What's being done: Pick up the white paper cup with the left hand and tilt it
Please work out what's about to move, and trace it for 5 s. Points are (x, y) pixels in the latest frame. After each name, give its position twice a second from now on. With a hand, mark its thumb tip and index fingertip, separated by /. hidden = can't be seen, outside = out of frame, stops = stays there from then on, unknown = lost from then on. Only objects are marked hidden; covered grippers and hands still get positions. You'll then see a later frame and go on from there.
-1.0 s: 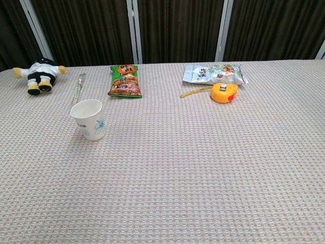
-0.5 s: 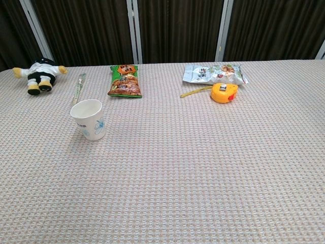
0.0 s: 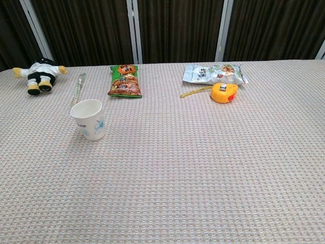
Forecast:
white paper cup with blue flower print: (89, 119) (89, 119) (89, 119) (89, 119) (94, 120) (94, 127) (74, 133) (59, 134) (59, 134) (63, 132) (108, 120)
left robot hand: outside (23, 121)/(41, 63) (66, 126)/(79, 88) (78, 127)/(88, 96) (88, 124)/(93, 101) (89, 132)/(91, 110) (66, 144)/(72, 117) (54, 150)/(67, 113) (62, 148)/(72, 123) (71, 142)/(74, 121) (116, 127)/(112, 105)

